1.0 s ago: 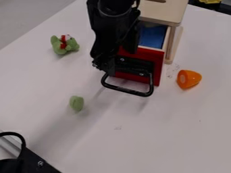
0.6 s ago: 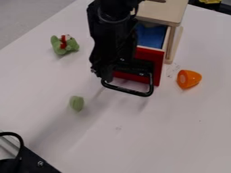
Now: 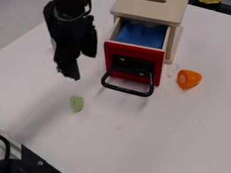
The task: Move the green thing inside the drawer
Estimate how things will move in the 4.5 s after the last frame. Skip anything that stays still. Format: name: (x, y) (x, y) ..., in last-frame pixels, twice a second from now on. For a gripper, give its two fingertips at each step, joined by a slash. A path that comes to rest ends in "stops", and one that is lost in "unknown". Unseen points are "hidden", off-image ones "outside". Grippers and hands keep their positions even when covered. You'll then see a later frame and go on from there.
small green ball: (77, 104) (77, 104) (77, 104) (77, 105) (77, 105) (75, 79) (101, 60) (127, 42) (133, 40) (135, 43)
black robot gripper: (77, 79)/(92, 57) (65, 98)/(77, 75) (68, 102)/(78, 83) (71, 106)/(79, 91) (74, 110)/(79, 99) (72, 84)/(77, 74) (97, 65)/(103, 55) (123, 46)/(129, 36) (130, 45)/(136, 35) (132, 48)/(137, 38)

